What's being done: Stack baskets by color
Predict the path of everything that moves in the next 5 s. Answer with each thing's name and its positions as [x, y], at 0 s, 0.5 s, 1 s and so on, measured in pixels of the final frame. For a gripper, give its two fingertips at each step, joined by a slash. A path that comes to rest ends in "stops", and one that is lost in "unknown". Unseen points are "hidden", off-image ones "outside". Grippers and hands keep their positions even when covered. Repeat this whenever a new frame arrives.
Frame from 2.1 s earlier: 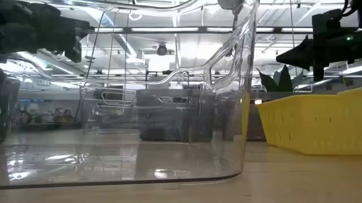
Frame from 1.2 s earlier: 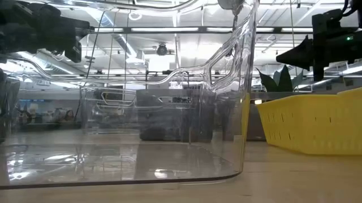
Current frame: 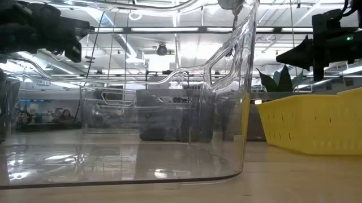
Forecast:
clear plastic bin: [122, 106] [122, 106] [122, 106] [122, 106] [122, 106] [122, 106] [122, 106] [122, 106] [122, 106] [123, 106] [133, 107]
smoky gray plastic bin: [5, 109] [5, 109] [5, 109] [5, 109] [5, 109] [5, 109] [5, 109] [6, 109] [8, 82] [25, 58] [59, 48]
robot's left gripper: [92, 29]/[89, 26] [91, 29]/[88, 25] [79, 29]/[75, 23] [33, 45]/[20, 31] outside outside outside outside outside [31, 55]/[31, 55] [82, 44]/[82, 44]

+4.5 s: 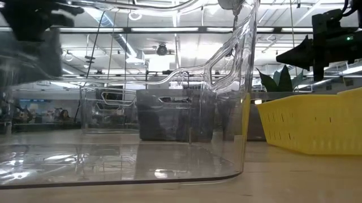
clear plastic bin: [123, 106] [133, 107] [139, 108] [139, 108] [139, 108] [141, 110] [149, 115] [149, 115] [156, 118] [162, 121] [162, 121]
smoky gray plastic bin: [25, 58] [59, 48] [109, 40] [159, 44] [168, 60] [165, 82] [159, 94] [160, 96] [154, 80] [148, 64] [147, 83]
smoky gray plastic bin: [176, 115] [176, 115] [176, 115] [176, 115] [174, 115] [167, 114] [158, 112] [158, 112] [154, 113] [149, 113] [150, 113]
robot's left gripper: [31, 55]/[31, 55] [82, 44]/[82, 44] [123, 30]/[123, 30] [156, 44]/[156, 44] [170, 51]/[170, 51] [173, 70]/[173, 70] [171, 76]/[169, 76] [175, 81]/[171, 80] [172, 83]/[172, 83] [170, 82]/[170, 82] [171, 87]/[171, 87]

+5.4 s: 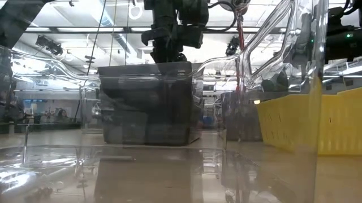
smoky gray plastic bin: [147, 96] [152, 59] [155, 65] [159, 80] [160, 97] [160, 100] [160, 100] [160, 100] [160, 100] [159, 100] [155, 100]
smoky gray plastic bin: [150, 113] [151, 113] [155, 113] [158, 113] [159, 113] [159, 113] [159, 113] [159, 113] [159, 113] [159, 113] [156, 113]
smoky gray plastic bin: [250, 116] [250, 116] [250, 116] [250, 116] [250, 116] [250, 116] [250, 116] [250, 116] [250, 116] [250, 116] [252, 106]
robot's left gripper: [173, 88]/[170, 86] [171, 85]/[171, 85] [171, 86]/[171, 85] [171, 97]/[171, 97] [175, 98]/[174, 97] [216, 81]/[216, 78] [247, 82]/[248, 79] [252, 95]/[253, 93] [253, 85]/[255, 83] [246, 107]/[247, 107] [243, 108]/[243, 108]

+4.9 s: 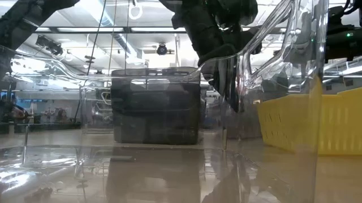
smoky gray plastic bin: [156, 113] [156, 113] [156, 113] [156, 113] [156, 113] [152, 113] stops
smoky gray plastic bin: [252, 114] [251, 76] [218, 46] [191, 44] [165, 49] [153, 50] [150, 70] [150, 82] stops
robot's left gripper: [243, 111]/[243, 111] [233, 67]/[233, 67] [201, 40]/[201, 40] [163, 32]/[163, 32] [130, 46]/[130, 46] [120, 42]/[119, 41] [127, 47]/[116, 41] [143, 53]/[131, 47] [142, 45]/[136, 41] [133, 48]/[129, 44] [114, 58]/[107, 52]
robot's right gripper: [276, 55]/[276, 55] [276, 55]/[276, 55] [276, 55]/[276, 55] [276, 55]/[276, 55] [276, 55]/[276, 55] [276, 55]/[276, 55] [276, 55]/[276, 55] [276, 55]/[276, 55] [276, 51]/[276, 52] [276, 36]/[276, 37] [274, 38]/[274, 39]

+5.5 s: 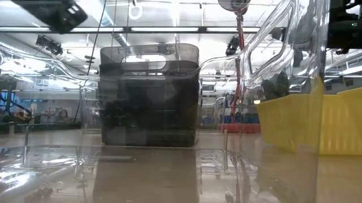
clear plastic bin: [163, 121] [163, 121] [163, 121] [163, 121] [163, 121] [163, 121] [167, 101] [161, 59] [151, 20] [142, 8] [131, 16]
robot's left gripper: [62, 30]/[47, 19] [17, 35]/outside outside outside outside outside outside outside outside outside outside
robot's right gripper: [274, 35]/[274, 36] [274, 38]/[274, 39] [274, 42]/[274, 42] [273, 43]/[273, 44] [273, 46]/[273, 47] [273, 46]/[273, 46] [273, 46]/[273, 46] [273, 46]/[273, 47] stops

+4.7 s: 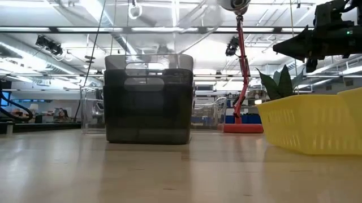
clear plastic bin: [139, 3] [125, 26] [108, 59] [109, 82] [103, 98] [100, 92] [98, 100] stops
clear plastic bin: [111, 110] [111, 110] [110, 110] [107, 110] [102, 110] [99, 104] [97, 109] stops
robot's left gripper: outside [111, 18]/[110, 18] [112, 56]/[112, 55] [118, 78]/[118, 78] [107, 95]/[107, 94] [106, 89]/[105, 86] [99, 83]/[98, 79] [114, 80]/[110, 77] [150, 70]/[144, 72] [171, 81]/[168, 81] [189, 83]/[190, 82]
robot's right gripper: [273, 49]/[273, 49] [273, 49]/[273, 49] [273, 49]/[273, 49] [273, 49]/[273, 49] [273, 49]/[273, 49] [273, 49]/[273, 49] [273, 49]/[273, 49] [273, 49]/[273, 50] [273, 53]/[273, 53] [272, 57]/[272, 58] [272, 57]/[272, 57]

